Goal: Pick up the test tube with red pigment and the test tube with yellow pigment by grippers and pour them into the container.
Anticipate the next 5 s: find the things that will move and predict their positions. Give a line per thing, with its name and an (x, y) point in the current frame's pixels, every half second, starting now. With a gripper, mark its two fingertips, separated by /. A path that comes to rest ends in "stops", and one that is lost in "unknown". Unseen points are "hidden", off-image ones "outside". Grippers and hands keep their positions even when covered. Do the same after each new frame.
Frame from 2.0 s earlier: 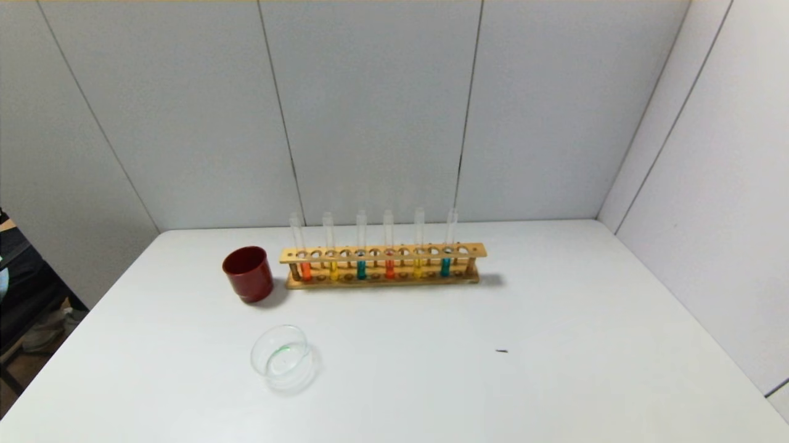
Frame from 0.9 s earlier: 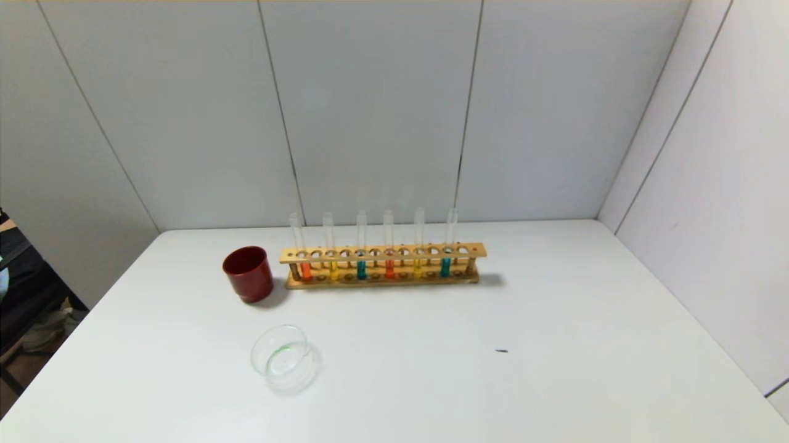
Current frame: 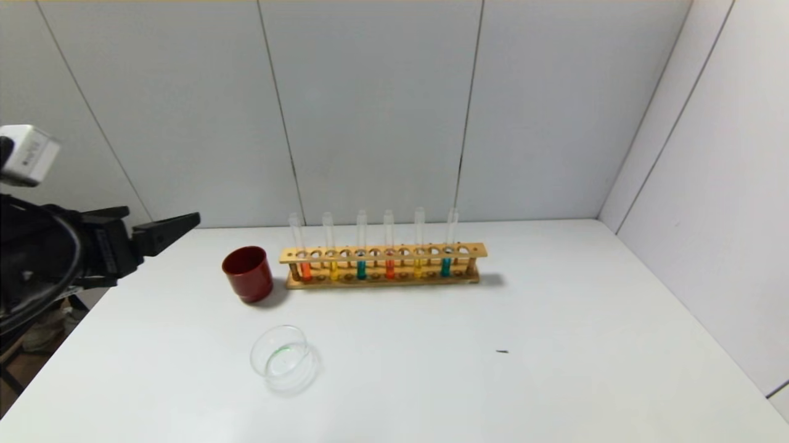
test tube with red pigment: (301, 247) (301, 247) (301, 247) (301, 247) (300, 248) (291, 237) (266, 198) (229, 194) (199, 240) (196, 273) (208, 297)
robot's left gripper: (129, 207)/(194, 210) (213, 211)/(263, 214) (249, 218)/(293, 222) (265, 218)/(308, 221) (277, 222)/(307, 224) (291, 218)/(298, 219) (269, 171)/(277, 171) (225, 164)/(235, 168) (211, 213)/(220, 221) (215, 269)/(219, 281) (228, 284)/(230, 296)

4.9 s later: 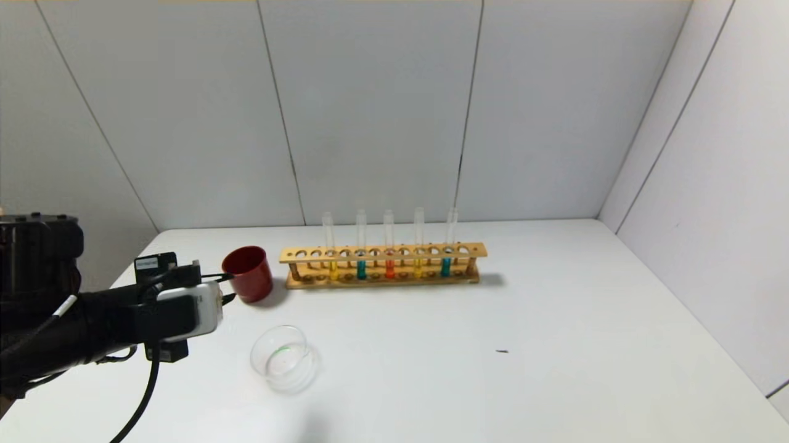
test tube with red pigment: (205, 292) (217, 308) (234, 295) (245, 287) (245, 288) (244, 289) (242, 288) (245, 290) (242, 286) (246, 284) (250, 282)
robot's left gripper: (227, 277)/(229, 289) (235, 298)/(236, 310) (249, 281)/(252, 292) (261, 273)/(264, 283) (260, 276)/(262, 286) (263, 281)/(264, 290) (260, 283)/(260, 292) (264, 289)/(263, 297) (260, 284)/(259, 292) (269, 283)/(267, 291) (269, 283)/(267, 291)

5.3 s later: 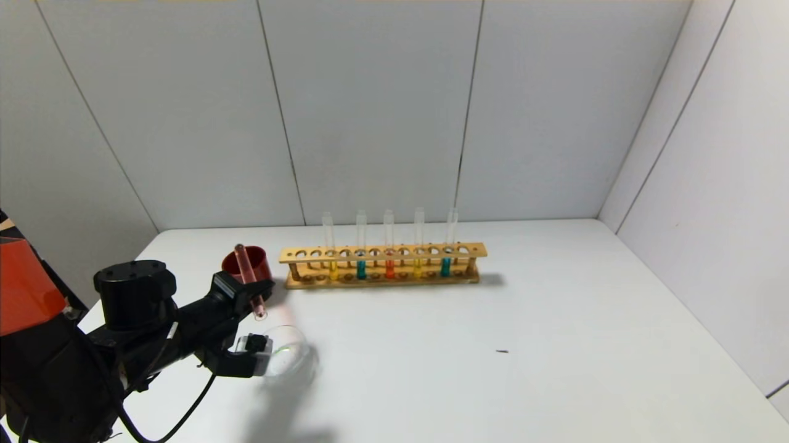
test tube with red pigment: (250, 282) (253, 275) (253, 273) (252, 269) (251, 264) (250, 256) (248, 246) (245, 238) (241, 232) (238, 228) hidden
robot's left gripper: (269, 283)/(267, 291) (272, 278)/(270, 286) (271, 276)/(269, 283) (270, 271)/(267, 278) (270, 267)/(268, 274) (270, 263)/(267, 269) (268, 257)/(265, 263) (266, 245)/(263, 250) (258, 243)/(256, 249) (224, 177)/(232, 186) (176, 127)/(190, 128)

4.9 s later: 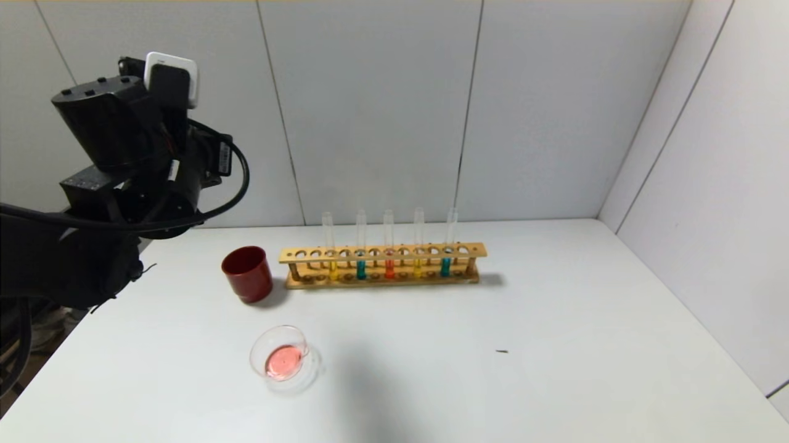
test tube with red pigment: hidden (199, 177) (227, 214) (233, 226) (239, 237) (240, 247) (241, 250) stops
robot's left gripper: (180, 121)/(194, 123) (190, 156)/(202, 155) (217, 187)/(227, 187) (227, 206)/(237, 206) (232, 211)/(242, 211) (232, 221)/(241, 221) (230, 228)/(242, 228) (213, 229)/(257, 228) (197, 206)/(252, 207) (179, 173)/(245, 182) (149, 169)/(224, 181)

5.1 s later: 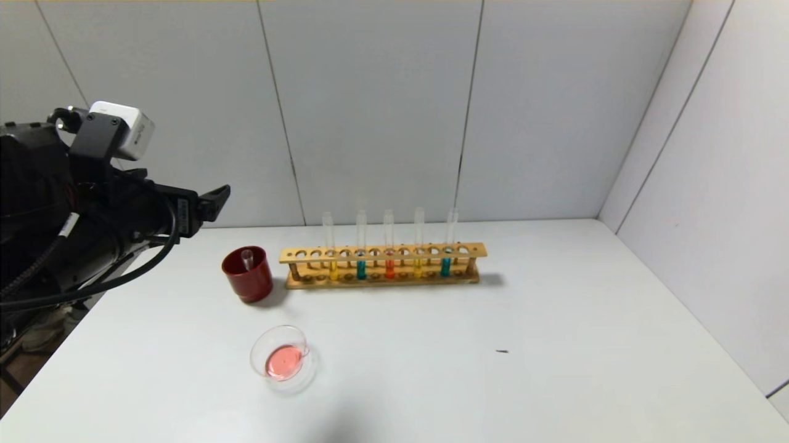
test tube with yellow pigment: (330, 246) (330, 246) (330, 246) (330, 246) (330, 246) (330, 246) (330, 246) (327, 228) (311, 184) (288, 176) (264, 199)
robot's left gripper: (146, 170)/(221, 182) (150, 188)/(229, 202) (200, 195)/(273, 209) (264, 200)/(324, 207) (288, 211)/(342, 218) (296, 216)/(347, 221) (315, 220)/(341, 223) (324, 214)/(332, 215) (313, 154)/(322, 155) (293, 141)/(302, 144) (263, 165)/(271, 169)

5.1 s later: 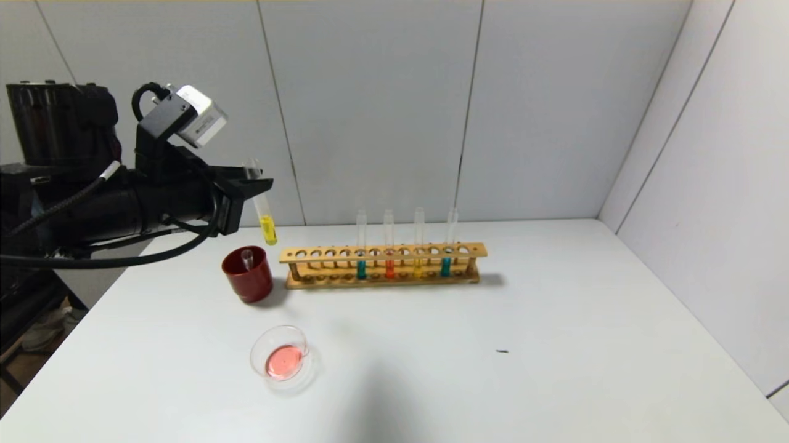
test tube with yellow pigment: (261, 202) (270, 220) (275, 239) (265, 253) (267, 251) (268, 249) (272, 246) (276, 242) (280, 237) stops
robot's left gripper: (260, 169)/(268, 174) (271, 193)/(276, 202) (284, 222)/(286, 233) (277, 243)/(277, 254) (279, 252)/(279, 263) (268, 250)/(269, 260) (275, 242)/(276, 252) (279, 242)/(280, 251) (285, 244)/(285, 252) (288, 237)/(288, 244) (284, 249)/(283, 256)

